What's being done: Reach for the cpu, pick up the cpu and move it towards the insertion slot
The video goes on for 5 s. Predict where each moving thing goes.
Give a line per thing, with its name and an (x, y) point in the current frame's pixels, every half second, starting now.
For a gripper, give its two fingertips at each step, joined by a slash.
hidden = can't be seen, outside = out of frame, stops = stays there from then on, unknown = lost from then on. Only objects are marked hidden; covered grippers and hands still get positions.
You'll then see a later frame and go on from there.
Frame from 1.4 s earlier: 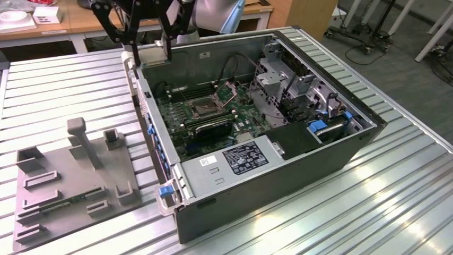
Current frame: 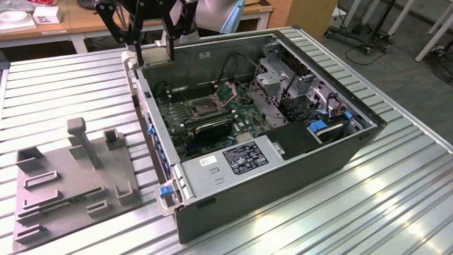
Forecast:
square silver CPU chip: (156, 56) (157, 56) (160, 55) (166, 52) (169, 50) (174, 48) (179, 46) (184, 44) (190, 44) (194, 43) (198, 43)
gripper: (169, 59)/(143, 64) (170, 59)/(144, 64) (174, 58)/(148, 62) (178, 55)/(154, 59) (181, 52)/(158, 56) (185, 50)/(163, 54) (190, 48)/(168, 52) (195, 47)/(174, 50) (200, 47)/(179, 50) (204, 46)/(184, 49) (208, 46)/(189, 49)

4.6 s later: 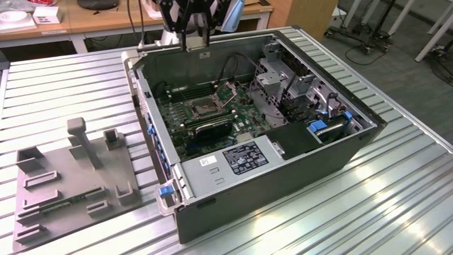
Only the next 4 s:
square silver CPU chip: (195, 43) (198, 43) (201, 44) (204, 44) stops
gripper: (205, 46)/(185, 49) (209, 46)/(190, 49) (211, 46)/(193, 49) stops

